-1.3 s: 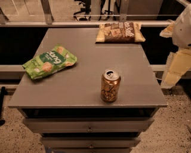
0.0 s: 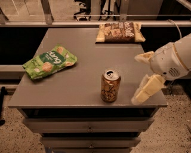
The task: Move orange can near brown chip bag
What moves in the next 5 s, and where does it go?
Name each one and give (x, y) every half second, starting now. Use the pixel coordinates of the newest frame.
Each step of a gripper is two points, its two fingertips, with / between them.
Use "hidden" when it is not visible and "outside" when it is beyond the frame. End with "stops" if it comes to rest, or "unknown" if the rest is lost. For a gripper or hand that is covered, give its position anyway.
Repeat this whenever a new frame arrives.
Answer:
orange soda can: (111, 85) (111, 85) (111, 85) (114, 81) (128, 66) (127, 62) (125, 51) (122, 37) (120, 34) (119, 37) (120, 37)
robot gripper: (134, 102)/(135, 58) (117, 104)/(121, 61) (104, 99)/(109, 67) (107, 90)/(113, 69) (121, 73)/(128, 55) (119, 69)/(127, 51) (118, 57)/(125, 42) (115, 41)/(122, 29) (114, 36)/(120, 26) (113, 38)/(119, 28) (114, 39)/(120, 29)

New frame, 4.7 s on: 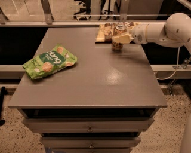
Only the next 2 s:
robot gripper: (113, 39)/(119, 29) (114, 39)/(120, 29) (114, 42)/(123, 27) (120, 46)/(135, 25) (133, 48)/(152, 27)

